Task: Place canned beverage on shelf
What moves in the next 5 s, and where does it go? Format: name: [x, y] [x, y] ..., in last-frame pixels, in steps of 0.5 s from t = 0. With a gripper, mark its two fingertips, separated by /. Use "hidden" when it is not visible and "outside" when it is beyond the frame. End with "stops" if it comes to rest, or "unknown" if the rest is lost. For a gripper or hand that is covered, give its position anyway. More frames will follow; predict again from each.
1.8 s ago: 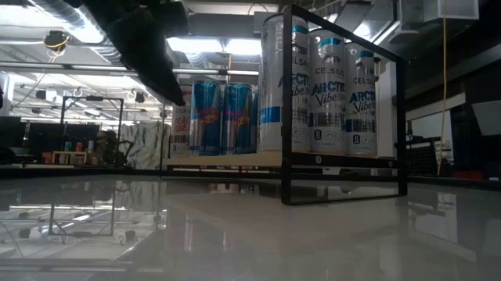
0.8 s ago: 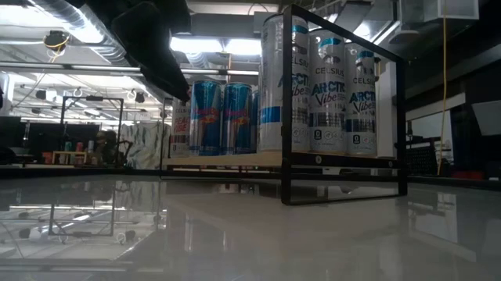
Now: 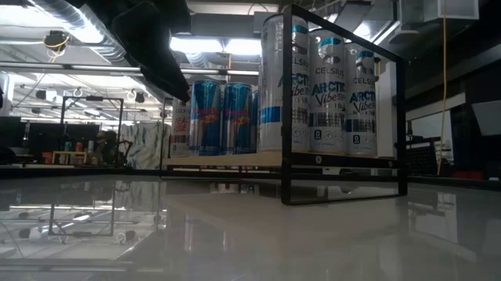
Celsius Tropical Vibe can: hidden hidden [492, 95] [483, 39] hidden hidden [250, 9] [249, 44] [249, 68] [247, 81] [245, 92]
robot's left gripper: [189, 101]/[187, 92] [186, 101]/[181, 87] [183, 99]/[178, 82] [181, 99]/[178, 78] [185, 94]/[183, 72] [186, 93]/[184, 71] [189, 93]/[190, 74] [188, 93]/[192, 72] [201, 112]/[212, 95] [206, 113]/[218, 96] [209, 127]/[223, 115]
robot's right gripper: outside outside outside/[487, 57] outside/[472, 5] outside outside outside [275, 21]/[256, 29] [277, 36]/[257, 44] [272, 53]/[251, 60] [271, 63]/[251, 69]

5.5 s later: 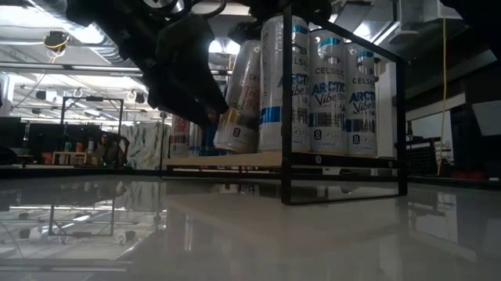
robot's left gripper: [211, 126]/[225, 113] [211, 125]/[225, 112] [212, 125]/[226, 112] [212, 124]/[227, 112] [212, 124]/[227, 112] [209, 110]/[221, 95] [179, 46]/[182, 24] outside [135, 13]/[135, 12] [132, 35]/[132, 35] [128, 52]/[128, 52]
robot's right gripper: [268, 70]/[248, 76] [267, 70]/[247, 76] [269, 69]/[244, 76] [270, 73]/[244, 79] [266, 22]/[241, 31] outside/[286, 6] outside outside outside [438, 14]/[436, 15] [445, 24]/[444, 25]

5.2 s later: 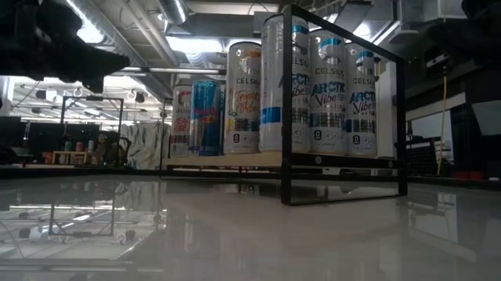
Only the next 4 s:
robot's right gripper: [438, 30]/[437, 30] [424, 52]/[423, 53] [414, 68]/[413, 69] stops

